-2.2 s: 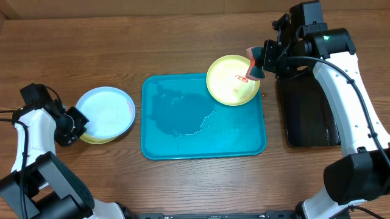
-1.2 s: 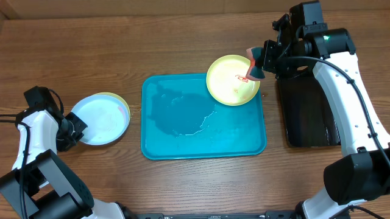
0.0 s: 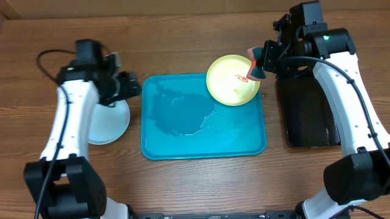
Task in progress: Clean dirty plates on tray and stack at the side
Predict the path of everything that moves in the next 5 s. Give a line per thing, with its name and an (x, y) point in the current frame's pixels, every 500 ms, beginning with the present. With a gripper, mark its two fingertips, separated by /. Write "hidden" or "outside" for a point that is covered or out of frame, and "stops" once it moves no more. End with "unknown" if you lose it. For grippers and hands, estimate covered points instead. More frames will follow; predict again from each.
yellow plate: (233, 80) (233, 80) (232, 82) (229, 89) (211, 103) (199, 112) (200, 112) (204, 113) (205, 111) (205, 111) (195, 107)
red and green sponge: (256, 64) (257, 64) (259, 64) (259, 64) (237, 84) (219, 103) (210, 112) (208, 120) (210, 103) (211, 119) (235, 80)
left gripper: (140, 87)/(138, 92) (179, 80)/(177, 85) (210, 75)/(207, 80) (211, 84)/(208, 88) (195, 95)/(191, 99) (182, 102)/(179, 106) (182, 102)/(179, 106) (184, 102)/(181, 108) (185, 102)/(182, 108) (185, 102)/(182, 108) (178, 98)/(174, 102)
right gripper: (256, 61)/(257, 66) (257, 62)/(259, 67) (259, 62)/(260, 67) (259, 62)/(261, 67) (235, 82)/(240, 85) (215, 100)/(224, 103) (206, 109)/(214, 111) (204, 117)/(213, 119) (205, 101)/(214, 100) (207, 116)/(216, 117) (232, 77)/(238, 81)

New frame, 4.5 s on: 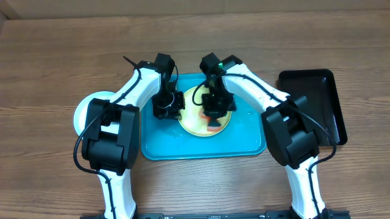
yellow plate: (205, 111) (195, 107) (182, 105) (163, 107) (158, 96) (133, 91) (106, 105) (101, 117) stops
red and green sponge: (211, 119) (235, 80) (256, 49) (264, 51) (265, 52) (265, 52) (265, 52) (266, 55) (300, 63) (316, 84) (311, 103)
left gripper: (185, 102)/(182, 108) (178, 98)/(174, 102) (171, 97)/(167, 99) (164, 104)/(159, 102) (153, 92)/(148, 94) (124, 95)/(119, 98) (94, 115)/(90, 119) (91, 128)/(86, 132) (122, 112)/(120, 117) (164, 101)/(162, 106) (184, 100)/(181, 105)
right gripper: (207, 116)/(216, 117) (232, 77)/(238, 81) (255, 47)/(258, 52) (262, 48)/(266, 53) (262, 48)/(267, 53) (263, 49)/(267, 54) (263, 49)/(267, 54) (263, 52)/(268, 56) (297, 60)/(303, 64) (313, 81)/(320, 85) (310, 98)/(322, 104)

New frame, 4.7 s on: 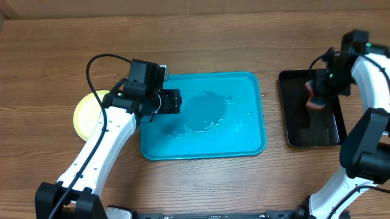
red and green sponge: (315, 96) (308, 108) stops
right gripper: (313, 93)/(319, 97) (308, 101)/(324, 109) (311, 97)/(322, 102) (314, 93)/(320, 94) (305, 49)/(307, 71) (292, 64)/(334, 58) (281, 116)/(319, 106) (278, 123)/(314, 114) (273, 128)/(307, 119) stops

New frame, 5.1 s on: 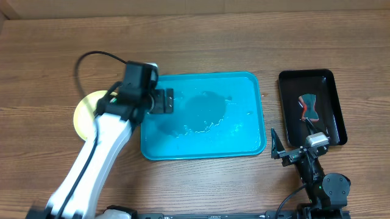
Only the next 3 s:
left gripper: (174, 97)/(172, 105) (85, 81)/(132, 81) (98, 114)/(136, 112) (104, 126)/(141, 126) stops

